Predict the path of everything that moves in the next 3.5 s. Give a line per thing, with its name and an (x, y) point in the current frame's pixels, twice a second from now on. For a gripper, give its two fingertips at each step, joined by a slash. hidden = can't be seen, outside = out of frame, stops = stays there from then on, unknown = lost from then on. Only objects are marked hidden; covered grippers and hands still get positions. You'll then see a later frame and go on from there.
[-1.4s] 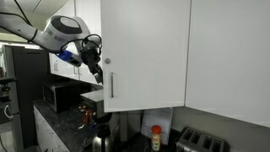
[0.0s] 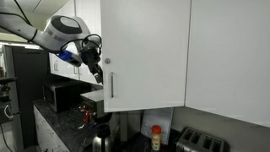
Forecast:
gripper: (100, 83)/(104, 85) (100, 83)/(104, 85) (100, 83)/(104, 85) (99, 81)/(103, 84) (89, 76)/(95, 81) (80, 73)/(86, 77) (68, 67)/(74, 70) (65, 65)/(72, 68)

